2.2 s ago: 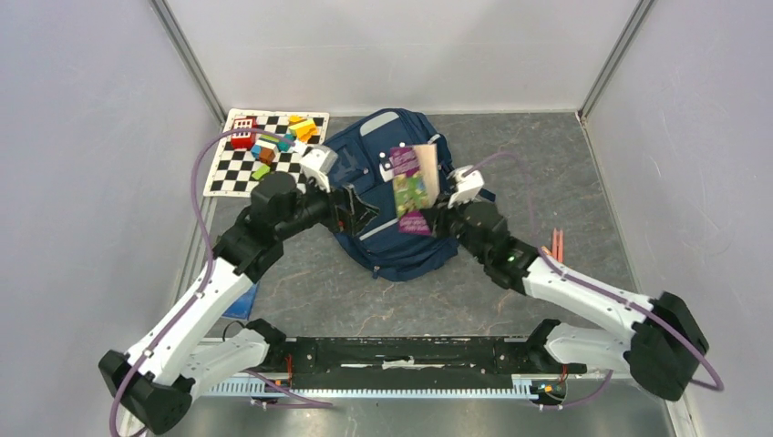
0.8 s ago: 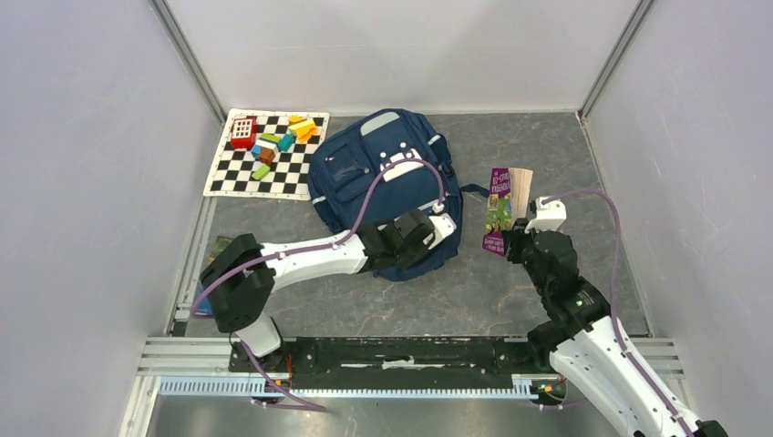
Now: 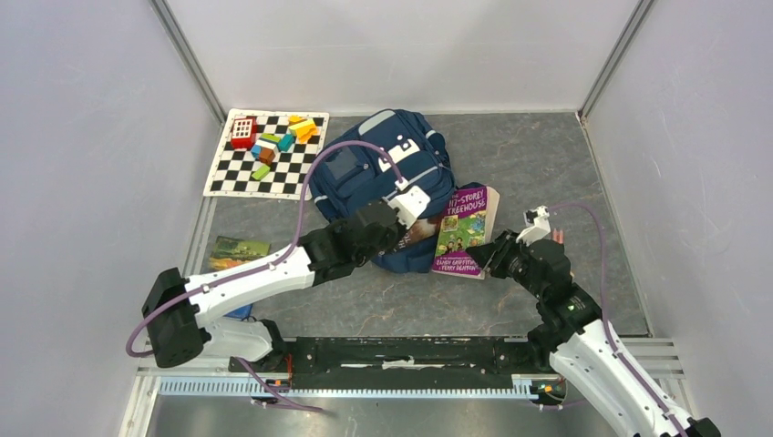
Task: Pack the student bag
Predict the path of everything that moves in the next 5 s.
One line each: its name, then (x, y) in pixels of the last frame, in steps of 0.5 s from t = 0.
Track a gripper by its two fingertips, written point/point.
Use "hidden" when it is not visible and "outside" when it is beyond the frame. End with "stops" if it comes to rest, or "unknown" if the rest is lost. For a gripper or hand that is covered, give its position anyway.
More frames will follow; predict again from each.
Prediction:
purple Treehouse book: (465, 231) (459, 233) (437, 224) (423, 214) (418, 210) hidden hidden hidden hidden hidden hidden
robot's left gripper: (402, 219)/(402, 219) (398, 218)/(398, 218) (398, 219)/(398, 219) (399, 218)/(399, 218) (399, 219)/(399, 219) (401, 219)/(401, 219) (394, 212)/(420, 233) (321, 220)/(353, 220) (226, 259)/(246, 231) (211, 304)/(217, 270) (217, 326)/(217, 293)
robot's right gripper: (467, 249)/(472, 250) (460, 248)/(463, 251) (441, 237)/(443, 240) (410, 211)/(414, 213) (395, 207)/(401, 210) (415, 218)/(435, 221) (459, 219)/(491, 219) (486, 228)/(521, 229) (476, 232)/(511, 230) (477, 232)/(512, 229) (482, 231)/(518, 227)

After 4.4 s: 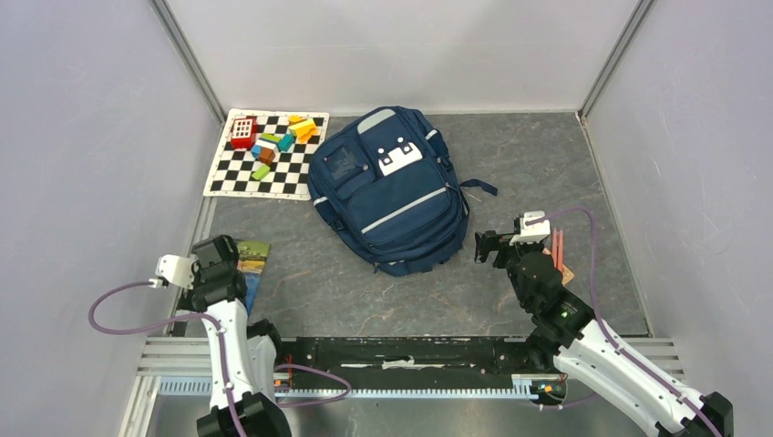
blue Animal Farm book: (237, 279) (237, 279) (237, 279) (236, 266) (239, 256) (242, 249) (243, 249) (243, 249) (254, 242) (265, 237) (271, 234)
robot's left gripper: (212, 299)/(219, 265) (217, 327)/(216, 293) (227, 323)/(226, 289) (230, 304)/(234, 272) (264, 277)/(282, 250) (245, 238)/(265, 212) (209, 258)/(231, 233) (214, 260)/(237, 238) (228, 254)/(251, 236) (238, 249)/(265, 233) (236, 248)/(263, 231)
robot's right gripper: (477, 233)/(512, 229) (480, 232)/(516, 228) (489, 230)/(525, 227) (492, 229)/(529, 228) (491, 228)/(528, 227) (490, 228)/(527, 227) (491, 227)/(528, 227) (494, 226)/(531, 225) stops

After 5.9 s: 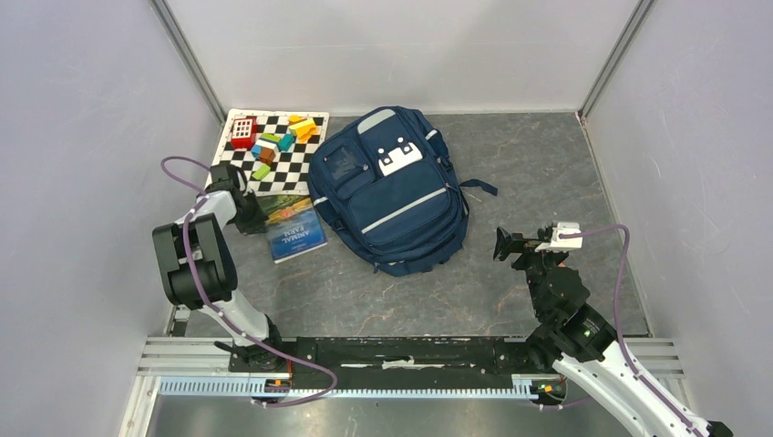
blue Animal Farm book: (290, 223) (295, 223) (301, 222) (304, 220) (308, 218) (312, 216) (321, 214) (322, 214) (312, 219) stops
robot's left gripper: (267, 230)/(267, 230) (278, 231)/(278, 231) (274, 235)/(286, 226) (286, 228)/(296, 219) (289, 221)/(297, 211) (295, 217)/(301, 208) (303, 224)/(307, 218) (305, 223)/(305, 223) (276, 237)/(276, 237) (246, 250)/(260, 237) (268, 236)/(294, 220)
robot's right gripper: (498, 227)/(535, 228) (499, 227)/(536, 228) (498, 227)/(535, 228) (498, 227)/(535, 228) (497, 228)/(535, 229) (497, 227)/(535, 228) (498, 226)/(535, 227) (495, 226)/(531, 225) (452, 235)/(479, 223) (376, 250)/(400, 226) (341, 231)/(361, 203)

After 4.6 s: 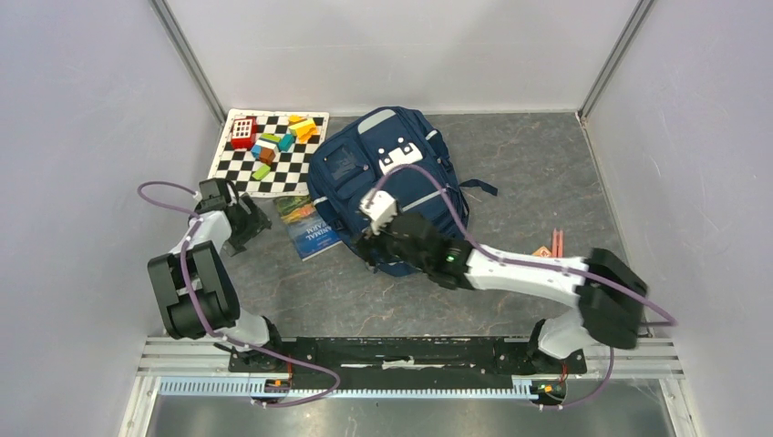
navy blue backpack: (390, 191) (391, 190) (418, 182) (466, 169) stops
blue Animal Farm book: (308, 221) (309, 221) (311, 221) (313, 221) (313, 221) (313, 221) (319, 219) (324, 216) (326, 216) (327, 215) (341, 202)
robot's left gripper: (247, 247)/(269, 228) (269, 236)/(295, 220) (271, 234)/(296, 218) (273, 230)/(297, 215) (279, 231)/(299, 219) (285, 224)/(303, 212) (295, 215)/(308, 207) (300, 213)/(311, 206) (313, 211)/(313, 211) (310, 207)/(310, 207) (326, 199)/(326, 199)
robot's right gripper: (355, 245)/(378, 220) (350, 230)/(367, 203) (398, 202)/(419, 182) (400, 200)/(422, 177) (344, 219)/(365, 200) (333, 229)/(351, 218) (329, 224)/(346, 218) (333, 218)/(350, 212) (334, 216)/(353, 210) (355, 223)/(377, 211) (390, 231)/(407, 212)

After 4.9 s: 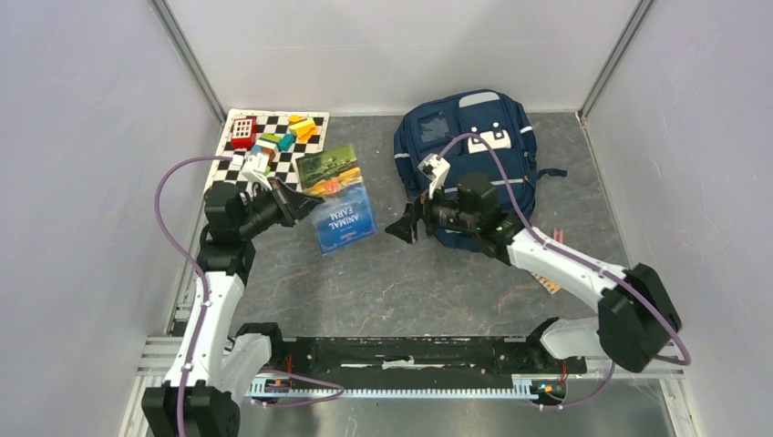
navy blue backpack: (467, 169) (467, 169) (467, 169) (467, 169) (467, 169) (467, 168) (464, 170) (428, 198) (400, 212) stops
blue Animal Farm book: (336, 199) (366, 214) (389, 208) (441, 175) (532, 164) (545, 189) (539, 207) (497, 235) (484, 234) (496, 237) (499, 244)
robot's left gripper: (321, 198)/(321, 198) (347, 212)/(347, 212) (358, 217)/(358, 217) (365, 200)/(382, 214) (437, 227)/(454, 256) (459, 217)/(472, 245) (464, 226)/(464, 226) (421, 261)/(421, 261) (412, 272)/(416, 276) (425, 262)/(437, 273) (431, 271)/(433, 273)
robot's right gripper: (387, 228)/(405, 210) (388, 230)/(398, 210) (387, 225)/(388, 218) (444, 182)/(446, 181) (544, 184)/(546, 184) (553, 208)/(555, 208) (540, 221)/(542, 221) (505, 239)/(507, 239) (495, 234)/(496, 234) (506, 238)/(507, 238) (507, 245)/(508, 245)

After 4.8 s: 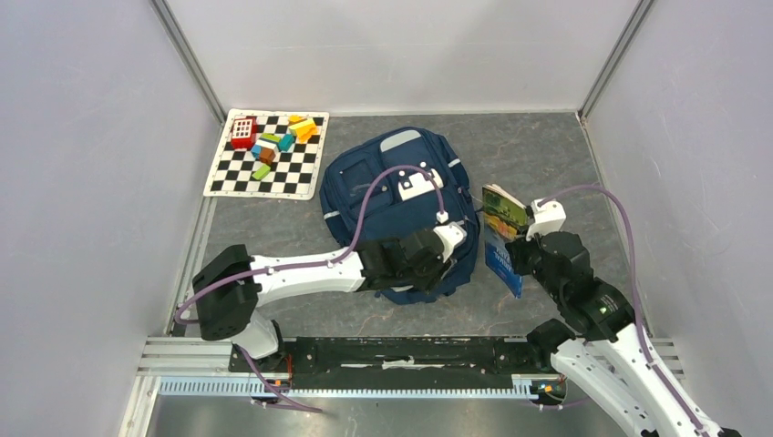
purple Treehouse book: hidden (432, 244) (430, 241) (424, 238) (421, 238) (420, 238) hidden hidden (417, 238) stops
blue Animal Farm book: (505, 239) (493, 251) (470, 280) (451, 292) (444, 273) (443, 253) (440, 254) (438, 257) (426, 241) stops
robot's left gripper: (428, 268)/(440, 280) (431, 259)/(431, 259) (421, 229)/(421, 229) (415, 224)/(415, 224) (409, 237)/(409, 237) (409, 239)/(409, 239) (410, 232)/(410, 232) (408, 226)/(408, 226) (400, 228)/(400, 228) (395, 233)/(395, 233) (393, 234)/(393, 234)
robot's right gripper: (507, 243)/(509, 243) (502, 251)/(504, 250) (473, 280)/(474, 280) (456, 299)/(457, 299) (446, 267)/(447, 268) (446, 243)/(447, 244) (435, 251)/(435, 252) (437, 257)/(437, 258) (419, 232)/(419, 233) (404, 225)/(412, 228) (422, 241)/(439, 244)

